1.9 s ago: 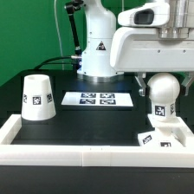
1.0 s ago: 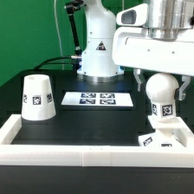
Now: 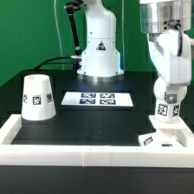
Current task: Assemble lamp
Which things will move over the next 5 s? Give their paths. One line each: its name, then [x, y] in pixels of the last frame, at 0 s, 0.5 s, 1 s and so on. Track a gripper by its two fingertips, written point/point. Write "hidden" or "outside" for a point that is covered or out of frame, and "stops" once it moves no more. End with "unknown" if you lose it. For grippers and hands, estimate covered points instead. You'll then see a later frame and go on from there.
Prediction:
gripper: [165, 91]/[171, 100] [165, 90]/[171, 102] [161, 90]/[184, 99] [157, 92]/[190, 97] [152, 94]/[191, 95] [149, 97]/[184, 93] [153, 98]/[179, 91] [157, 99]/[172, 90] [161, 101]/[169, 91] [164, 101]/[165, 92] [161, 100]/[168, 93]

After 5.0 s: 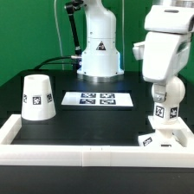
white lamp bulb: [168, 99] [166, 99] [166, 99] [166, 99] [167, 99] [168, 99] [167, 98] [167, 98] [160, 97] [157, 97] [157, 97]
white lamp base: [164, 137] [161, 137] [161, 137] [162, 137] [164, 137] [164, 137] [163, 137] [162, 136] [158, 136] [155, 136] [154, 136]
gripper: [161, 100]/[168, 93] [152, 98]/[173, 94] [150, 97]/[177, 95] [149, 95]/[181, 97] [152, 94]/[183, 99] [155, 94]/[183, 99] [160, 93]/[182, 100] [165, 92]/[178, 100] [171, 91]/[178, 99] [175, 82]/[190, 93] [171, 73]/[189, 83]

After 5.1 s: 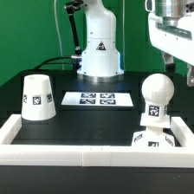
gripper: [171, 73]/[189, 83] [166, 73]/[190, 83] [144, 76]/[171, 84] [133, 78]/[160, 85] [99, 80]/[128, 86] [85, 80]/[113, 86] [63, 80]/[93, 84] [53, 78]/[83, 81] [45, 73]/[74, 74] [42, 77]/[70, 78] [40, 84]/[67, 86]

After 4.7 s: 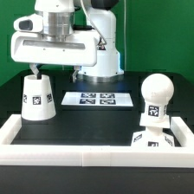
white conical lamp shade: [38, 98] [39, 97] [39, 96] [44, 94] [63, 85] [77, 72] [79, 66] [93, 57] [116, 46] [130, 44] [147, 46]
gripper: [40, 80]/[68, 82] [42, 85]/[65, 86] [51, 85]/[56, 86] [53, 86]/[55, 86] [73, 77]/[75, 77] [92, 56]/[95, 56] [92, 53]/[94, 53] [108, 41]/[111, 41] [137, 25]/[139, 25] [140, 26]/[142, 26] [166, 26]/[168, 26]

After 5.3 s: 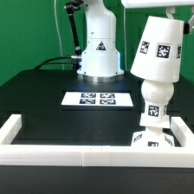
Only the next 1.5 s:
white lamp bulb: [157, 97] [157, 97] [154, 98] [153, 98]
white lamp base: [154, 136] [154, 136] [152, 136] [150, 137]
white conical lamp shade: [160, 51] [160, 57] [157, 72] [154, 82]
gripper: [179, 33]/[182, 33] [179, 38]/[182, 38] [179, 56]/[181, 56] [172, 67]/[175, 67]

